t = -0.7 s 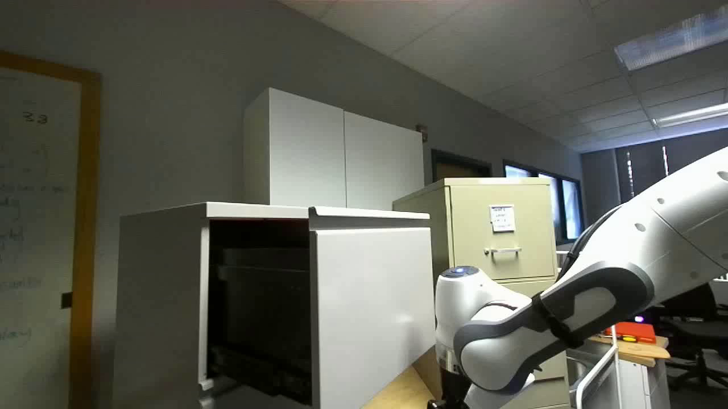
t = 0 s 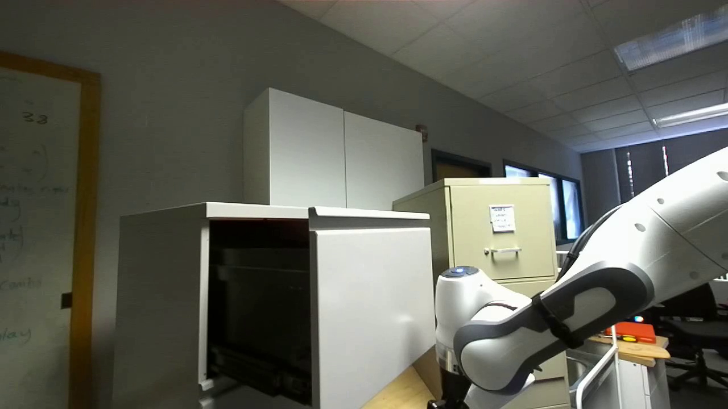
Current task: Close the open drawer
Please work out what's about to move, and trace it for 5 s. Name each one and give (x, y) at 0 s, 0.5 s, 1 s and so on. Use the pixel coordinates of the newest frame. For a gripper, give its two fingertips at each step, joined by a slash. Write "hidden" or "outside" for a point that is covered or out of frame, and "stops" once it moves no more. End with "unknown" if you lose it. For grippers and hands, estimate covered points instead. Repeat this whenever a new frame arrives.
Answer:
light gray cabinet drawer: (324, 303) (324, 303) (324, 303) (324, 303) (324, 303) (323, 303) (318, 303) (302, 301) (288, 298) (278, 295) (271, 292)
gripper: outside outside (478, 407)/outside (480, 367)/(449, 381) (471, 342)/(450, 350) (437, 311)/(435, 312) (411, 284)/(410, 285) (369, 274)/(368, 275) (319, 266)/(318, 266) (298, 261)/(298, 261) (286, 252)/(286, 252)

